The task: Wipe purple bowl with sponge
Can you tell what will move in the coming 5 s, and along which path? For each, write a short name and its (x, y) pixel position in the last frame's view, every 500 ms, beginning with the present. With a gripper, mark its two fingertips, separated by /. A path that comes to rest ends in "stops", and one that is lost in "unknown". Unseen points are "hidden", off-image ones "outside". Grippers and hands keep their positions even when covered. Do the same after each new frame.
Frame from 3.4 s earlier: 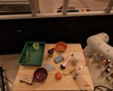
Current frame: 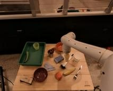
robot's right gripper: (67, 61)/(63, 52) (66, 61)/(62, 52) (65, 61)/(61, 52) (64, 62)/(60, 52) (63, 62)/(57, 53) (62, 62)/(57, 53) (62, 62)/(57, 53) (62, 62)/(57, 55) (60, 61)/(58, 58) (59, 58)/(59, 58) (59, 58)/(59, 58)

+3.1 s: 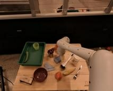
blue sponge: (58, 59) (58, 59) (58, 59) (57, 59) (57, 59) (56, 58) (56, 58) (55, 58) (53, 59) (52, 61) (50, 62)
robot's right gripper: (62, 62)/(57, 53) (61, 62)/(57, 56) (59, 60)/(58, 58) (59, 58)/(59, 58) (59, 58)/(59, 58) (59, 60)/(56, 57) (58, 59)/(55, 57) (57, 59)/(55, 57) (56, 58)/(55, 57) (54, 58)/(53, 57) (52, 59)/(51, 58)

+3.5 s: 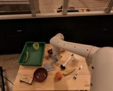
blue sponge: (55, 58) (53, 59) (52, 61) (50, 62) (48, 63) (46, 64) (45, 65) (43, 67) (41, 68) (39, 70) (37, 74)
robot's right gripper: (57, 59)/(55, 57) (56, 58)/(55, 57) (54, 58)/(53, 57) (52, 59)/(51, 58) (50, 59)/(49, 58) (48, 59)/(47, 59) (45, 62)/(44, 61) (43, 64)/(42, 63) (42, 66)/(41, 65) (40, 68)/(38, 67) (38, 73)/(36, 72)

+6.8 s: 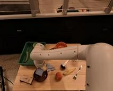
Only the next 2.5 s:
blue sponge: (40, 72) (36, 72) (37, 78) (40, 78) (42, 75) (40, 72)
robot's right gripper: (41, 70)/(39, 69) (37, 71)/(35, 71) (37, 77)/(35, 77) (41, 78)/(40, 77) (44, 74)/(42, 73) (40, 70)/(39, 70)

